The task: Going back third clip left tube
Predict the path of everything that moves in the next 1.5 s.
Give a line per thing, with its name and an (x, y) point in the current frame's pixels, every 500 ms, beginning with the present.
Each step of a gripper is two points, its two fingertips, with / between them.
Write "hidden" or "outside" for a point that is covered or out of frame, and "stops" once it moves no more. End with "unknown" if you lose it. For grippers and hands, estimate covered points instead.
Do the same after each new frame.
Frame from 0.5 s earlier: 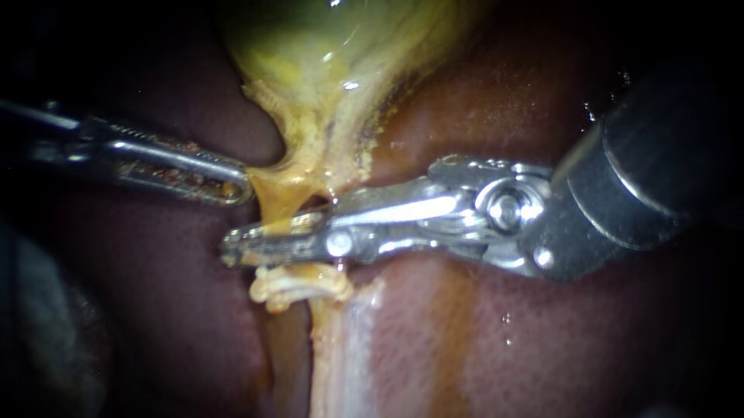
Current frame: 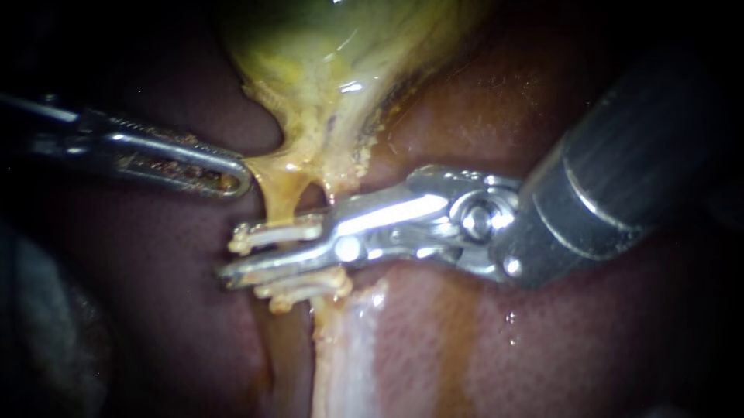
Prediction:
white surgical clip: (276, 236) (284, 220) stops
right gripper: (217, 278)/(236, 236) (263, 254)/(285, 199) (346, 272)/(355, 195) (423, 287)/(416, 204)

